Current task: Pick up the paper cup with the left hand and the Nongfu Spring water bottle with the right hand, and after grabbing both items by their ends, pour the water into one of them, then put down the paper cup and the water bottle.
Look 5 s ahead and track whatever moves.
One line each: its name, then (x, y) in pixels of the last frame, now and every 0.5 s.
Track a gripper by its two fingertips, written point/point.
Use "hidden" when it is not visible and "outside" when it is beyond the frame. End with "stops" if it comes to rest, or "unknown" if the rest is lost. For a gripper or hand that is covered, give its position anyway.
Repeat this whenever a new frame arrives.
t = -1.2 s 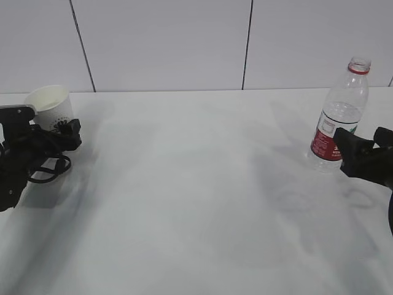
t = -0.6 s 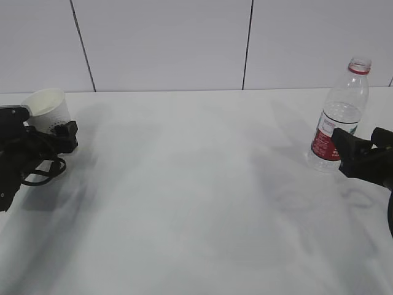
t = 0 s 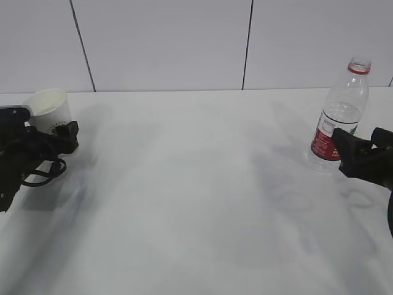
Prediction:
robot's left gripper: (49, 126)/(78, 125) (48, 125)/(79, 125) (46, 135)/(77, 134) (36, 140)/(69, 139) (31, 133)/(65, 133) (23, 118)/(58, 117) (11, 91)/(47, 92) outside/(30, 67) outside/(6, 39) outside outside
robot's right gripper: (335, 136)/(370, 135) (335, 136)/(370, 135) (335, 136)/(370, 135) (335, 136)/(370, 135) (334, 136)/(369, 135) (338, 132)/(373, 131) (351, 122)/(389, 122) (364, 112)/outside (378, 106)/outside outside outside

